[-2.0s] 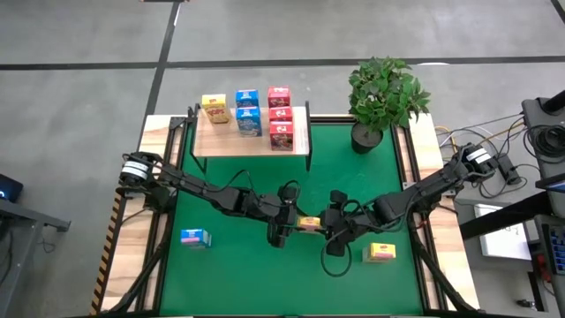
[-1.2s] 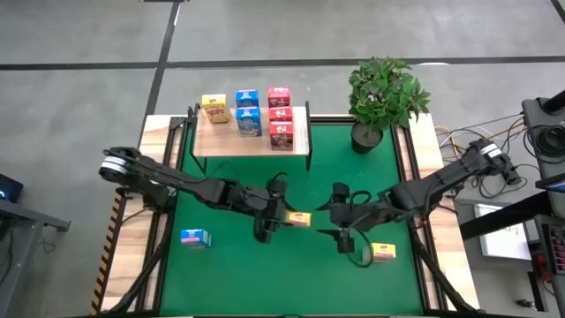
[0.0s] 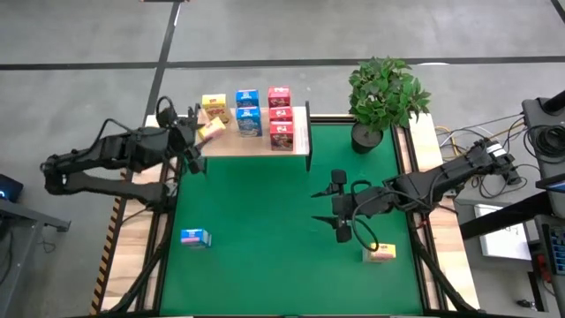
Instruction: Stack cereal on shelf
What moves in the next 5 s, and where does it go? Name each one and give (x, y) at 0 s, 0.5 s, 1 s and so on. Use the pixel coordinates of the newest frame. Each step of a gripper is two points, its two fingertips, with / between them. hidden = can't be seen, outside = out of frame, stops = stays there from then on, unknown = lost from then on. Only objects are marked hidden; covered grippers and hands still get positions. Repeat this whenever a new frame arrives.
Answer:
robot's left gripper: (208, 126)/(213, 137) (214, 125)/(218, 135) (213, 117)/(218, 127) (214, 118)/(219, 128) (208, 111)/(215, 124) (207, 107)/(216, 118) (206, 105)/(216, 117) (201, 108)/(212, 119) (205, 109)/(215, 121) stops

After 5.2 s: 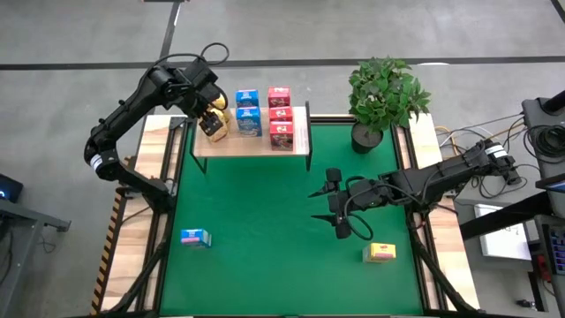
robot's left gripper: (206, 111)/(214, 121) (206, 111)/(212, 122) (206, 112)/(211, 121) (209, 113)/(212, 123) (215, 110)/(216, 121) (219, 108)/(220, 118) (218, 111)/(218, 112) (222, 117)/(222, 117) (219, 114)/(219, 114) (215, 138)/(215, 138) (207, 131)/(207, 131)

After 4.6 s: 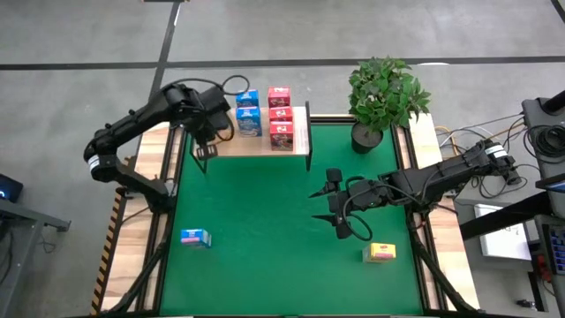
robot's left gripper: (212, 138)/(212, 138) (208, 131)/(208, 131) (207, 131)/(207, 131) (200, 124)/(200, 124) (210, 138)/(210, 138) (221, 126)/(221, 126) (226, 126)/(226, 126) (234, 143)/(234, 143) (245, 190)/(245, 190) (248, 202)/(248, 202) (247, 199)/(247, 199)
robot's right gripper: (312, 216)/(309, 199) (311, 216)/(309, 199) (311, 216)/(309, 199) (311, 216)/(309, 199) (311, 216)/(309, 199) (311, 216)/(309, 199) (311, 216)/(309, 199) (311, 216)/(309, 199) (312, 217)/(311, 201) (321, 220)/(324, 207) (351, 245)/(355, 232)

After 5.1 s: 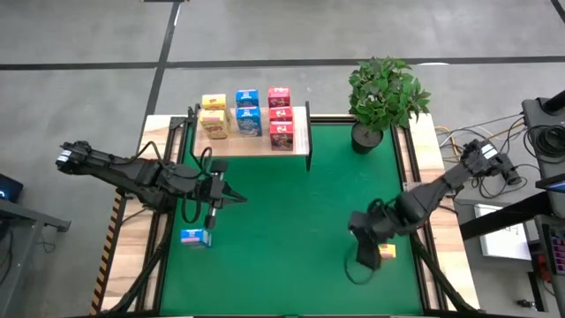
yellow cereal box: (379, 253) (379, 253) (379, 253) (379, 253) hidden (358, 258) (322, 237) (286, 205) (266, 173) (250, 147) (248, 143)
robot's left gripper: (247, 199)/(247, 199) (248, 199)/(248, 199) (248, 199)/(248, 199) (248, 199)/(248, 199) (248, 199)/(248, 199) (247, 196)/(247, 196) (242, 179)/(242, 179) (226, 165)/(226, 165) (222, 167)/(222, 167) (221, 169)/(221, 169) (223, 174)/(223, 174)
robot's right gripper: (357, 253)/(360, 239) (382, 265)/(384, 251) (383, 262)/(385, 248) (380, 261)/(382, 247) (379, 262)/(380, 249) (376, 262)/(378, 253) (331, 246)/(333, 238) (290, 202)/(290, 193) (276, 168)/(277, 158) (261, 153)/(262, 143) (250, 143)/(252, 133)

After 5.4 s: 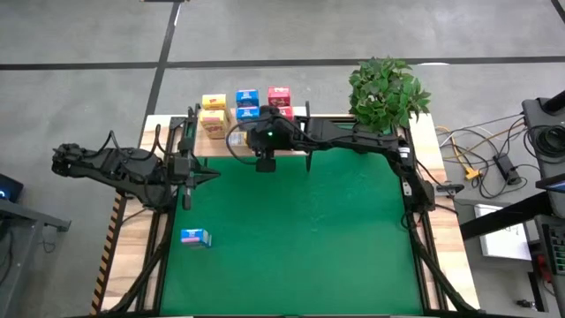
robot's left gripper: (221, 173)/(221, 173) (221, 173)/(221, 173) (222, 173)/(222, 173) (226, 174)/(226, 174) (233, 175)/(233, 175) (241, 177)/(241, 177) (250, 170)/(250, 170) (256, 148)/(256, 148) (261, 134)/(261, 134) (262, 125)/(262, 128) (265, 118)/(264, 133)
robot's right gripper: (250, 143)/(251, 133) (250, 145)/(252, 132) (250, 142)/(252, 129) (251, 139)/(253, 125) (271, 159)/(271, 145) (285, 183)/(284, 169) (299, 185)/(298, 170) (315, 184)/(314, 168) (320, 183)/(319, 168) stops

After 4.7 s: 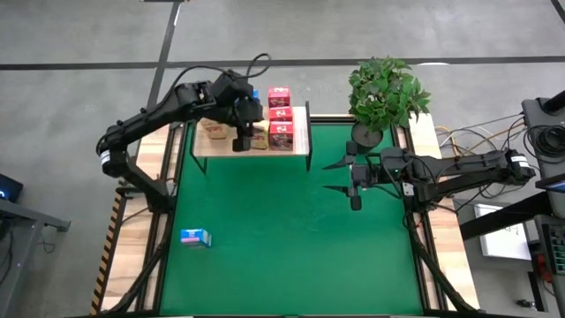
yellow cereal box: (256, 133) (256, 133) (256, 134) (257, 135) (257, 135) (256, 136) (255, 136) (251, 138) (236, 139) (224, 136) (218, 134)
robot's left gripper: (263, 120)/(263, 129) (264, 115)/(263, 132) (263, 118)/(262, 135) (263, 123)/(261, 139) (262, 124)/(261, 138) (262, 126)/(262, 137) (262, 126)/(262, 136) (258, 128)/(257, 138) (244, 133)/(243, 142) (227, 126)/(227, 136) (221, 128)/(221, 138)

